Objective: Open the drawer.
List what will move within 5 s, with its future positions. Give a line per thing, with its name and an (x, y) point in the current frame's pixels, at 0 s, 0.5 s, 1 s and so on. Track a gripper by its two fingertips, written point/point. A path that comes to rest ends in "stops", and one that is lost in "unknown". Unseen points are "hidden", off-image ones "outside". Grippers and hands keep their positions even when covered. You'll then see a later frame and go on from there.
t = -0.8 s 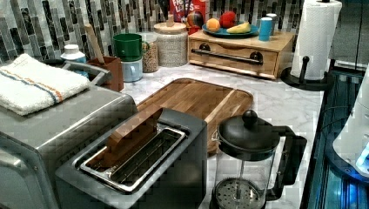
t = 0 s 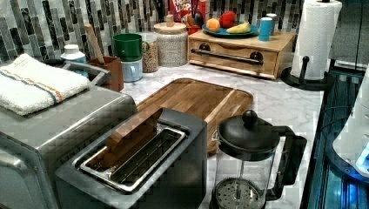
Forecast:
black robot gripper: (161, 20)/(193, 20) (177, 38)/(200, 33) (194, 43)/(211, 36) (199, 37)/(212, 29) (202, 36)/(212, 27) (207, 40)/(216, 30) (211, 47)/(219, 37) (212, 59)/(221, 49) (212, 67)/(221, 55) (214, 68)/(222, 57) (212, 71)/(220, 59)

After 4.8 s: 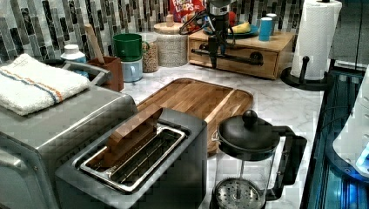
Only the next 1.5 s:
wooden drawer with black handle: (232, 57) (229, 61) (225, 64) (222, 67)
black robot gripper: (214, 69)/(223, 57) (207, 74)/(217, 62) (200, 78)/(211, 67) (193, 83)/(205, 72)

